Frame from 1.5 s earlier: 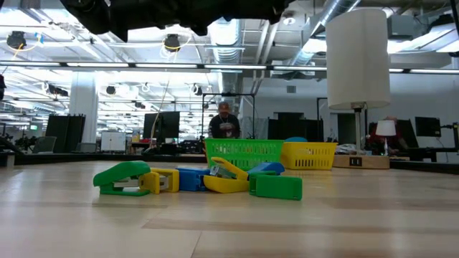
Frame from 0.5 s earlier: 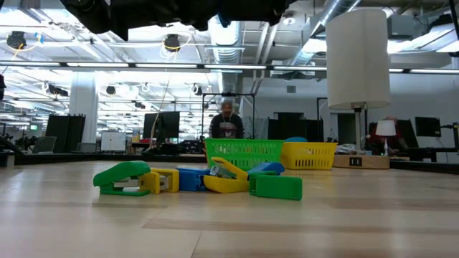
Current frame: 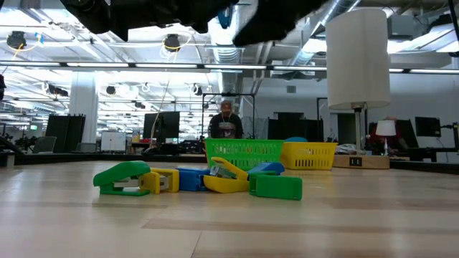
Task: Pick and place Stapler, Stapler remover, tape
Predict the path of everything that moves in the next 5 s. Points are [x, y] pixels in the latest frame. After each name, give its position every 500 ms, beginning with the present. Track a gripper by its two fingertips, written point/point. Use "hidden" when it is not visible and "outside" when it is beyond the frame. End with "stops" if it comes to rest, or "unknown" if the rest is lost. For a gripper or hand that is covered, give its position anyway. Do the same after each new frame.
small blue stapler: [225, 14] [227, 52] [228, 89] [229, 126] hidden hidden hidden hidden hidden hidden hidden
small blue stapler: [265, 174] [265, 174] [265, 174] [265, 174] [265, 174] [265, 174] [265, 175] [264, 176] [262, 175] [268, 176] [282, 178]
small yellow stapler: [227, 177] [227, 177] [227, 177] [227, 177] [227, 177] [227, 177] [226, 177] [225, 178] [225, 178] [220, 178] [217, 178]
small blue stapler: [192, 179] [192, 179] [192, 179] [192, 179] [192, 179] [192, 179] [192, 179] [192, 179] [184, 179] stops
robot's left gripper: outside [226, 59]/[227, 58] [239, 99]/[240, 98] [242, 109]/[244, 107] [243, 106]/[245, 103] [204, 46]/[198, 38] [194, 67]/[188, 58] [202, 78]/[197, 70] stops
robot's right gripper: [234, 44]/[236, 47] [272, 107]/[276, 106] [270, 110]/[274, 109] [269, 109]/[273, 108] [270, 107]/[270, 109] [257, 123]/[247, 125] [273, 168]/[262, 166] [276, 168]/[264, 167] [275, 162]/[256, 161] [262, 167]/[251, 169] [276, 182]/[267, 183]

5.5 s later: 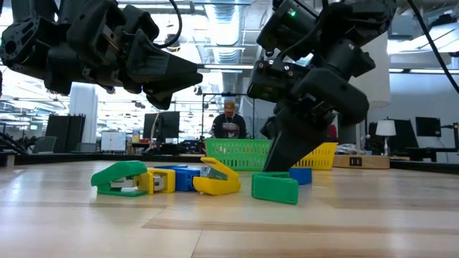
small blue stapler: [291, 176] [287, 174] [290, 175] [291, 176] [290, 176] [288, 174] [286, 172] [279, 162] [253, 124] [247, 78] [286, 31]
robot's left gripper: [202, 78]/[197, 70] [203, 80]/[198, 72] [203, 80]/[198, 73] [203, 81]/[198, 73] [203, 80]/[198, 73] [203, 80]/[198, 73] [203, 80]/[198, 73] [203, 80]/[198, 73] [200, 80]/[194, 74] [218, 91]/[212, 85] [252, 64]/[251, 56]
robot's right gripper: [267, 183]/[267, 183] [244, 165]/[238, 161] [261, 141]/[242, 131] [311, 173]/[289, 157] [296, 182]/[275, 164] [299, 183]/[282, 169] [295, 179]/[289, 175] [261, 163]/[257, 160] [217, 124]/[216, 123] [234, 74]/[233, 76] [282, 32]/[281, 33]

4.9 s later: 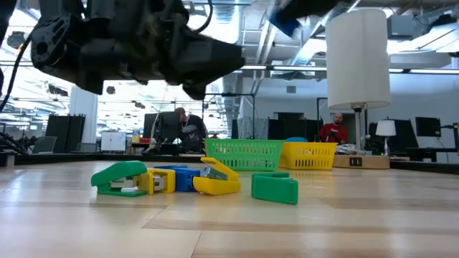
small blue stapler: [285, 23] [296, 55] [322, 46] [310, 29] [276, 33] [268, 35] [267, 35] [267, 36] [267, 38] stops
robot's left gripper: [246, 62]/[243, 53] [270, 81]/[274, 75] [279, 68]/[276, 61] [293, 42]/[290, 30] [289, 65]/[293, 50] [290, 60]/[292, 47] [291, 50]/[292, 44] [291, 49]/[292, 46] [291, 51]/[292, 48] stops
robot's right gripper: [276, 22]/[275, 24] [287, 54]/[288, 55] [324, 44]/[320, 47] [307, 18]/[300, 25] [266, 27]/[262, 33] [263, 34]/[259, 39] [262, 33]/[258, 38] [262, 34]/[258, 40] [260, 39]/[256, 45] [266, 33]/[255, 47] [264, 38]/[256, 49]

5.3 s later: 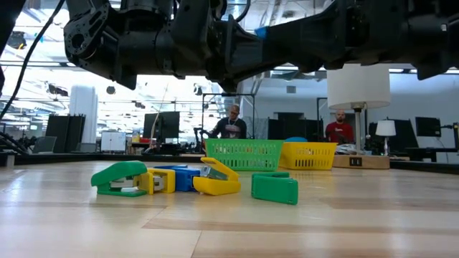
small blue stapler: [266, 40] [247, 20] [211, 27] [204, 101] [224, 133] hidden hidden hidden hidden hidden hidden
robot's left gripper: [290, 51]/[291, 48] [286, 47]/[287, 45] [229, 38]/[230, 36] [214, 107]/[215, 106] [230, 127]/[232, 125] [221, 122]/[224, 118] [191, 79]/[186, 65] [174, 62]/[165, 41] [175, 56]/[167, 33] stops
robot's right gripper: [264, 41]/[258, 50] [271, 43]/[272, 49] [283, 72]/[287, 71] [280, 83]/[285, 82] [279, 88]/[283, 87] [291, 91]/[283, 97] [309, 135]/[283, 142] [283, 135]/[258, 146] [274, 161]/[251, 171] [299, 188]/[272, 190] [276, 189]/[274, 189]

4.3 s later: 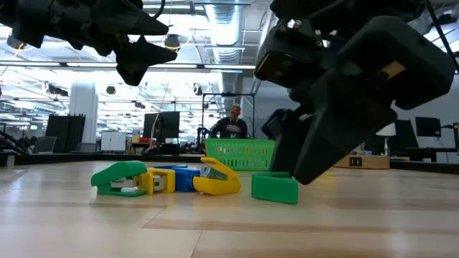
small green stapler: [275, 188] [270, 187] [265, 185] [260, 184] [260, 184] [257, 181] [246, 139] [232, 71] [228, 49] [227, 39] [222, 34]
small yellow stapler: [217, 178] [212, 177] [208, 176] [204, 175] stops
robot's left gripper: [176, 55]/[167, 32] [176, 55]/[167, 32] [177, 61]/[169, 40] [187, 89]/[177, 67] [201, 85]/[194, 64] [202, 85]/[195, 65] [200, 75]/[189, 55] [207, 57]/[200, 41] [218, 56]/[216, 41] [217, 42]/[207, 27] [228, 24]/[223, 15]
robot's right gripper: [301, 186]/[275, 191] [285, 189]/[272, 189] [272, 188]/[272, 188] [285, 107]/[275, 114] [304, 187]/[274, 186] [283, 189]/[282, 188] [261, 116]/[261, 116] [247, 65]/[247, 65] [240, 61]/[240, 61] [231, 48]/[231, 48] [227, 42]/[227, 42]

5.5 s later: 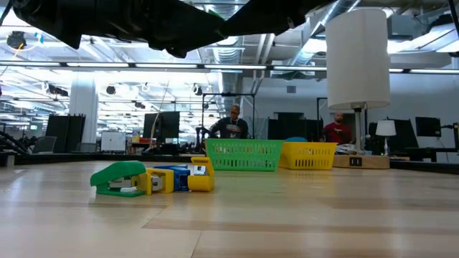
small green stapler: [217, 21] [219, 26] [221, 32] [221, 59] [222, 92] [223, 125] hidden hidden hidden hidden hidden
robot's left gripper: [227, 33]/[222, 24] [226, 30]/[223, 24] [226, 28]/[224, 25] [226, 30]/[225, 27] [217, 93]/[219, 93] [225, 124]/[227, 123] [223, 131]/[227, 129] [211, 118]/[215, 111] [160, 67]/[146, 46] [156, 73]/[145, 53] [162, 81]/[152, 60]
robot's right gripper: [222, 33]/[222, 33] [225, 38]/[225, 38] [227, 42]/[227, 43] [251, 79]/[249, 78] [274, 105]/[272, 103] [268, 108]/[267, 106] [269, 110]/[269, 108] [256, 106]/[254, 108] [228, 137]/[222, 136] [229, 145]/[217, 142] [217, 132]/[206, 130]

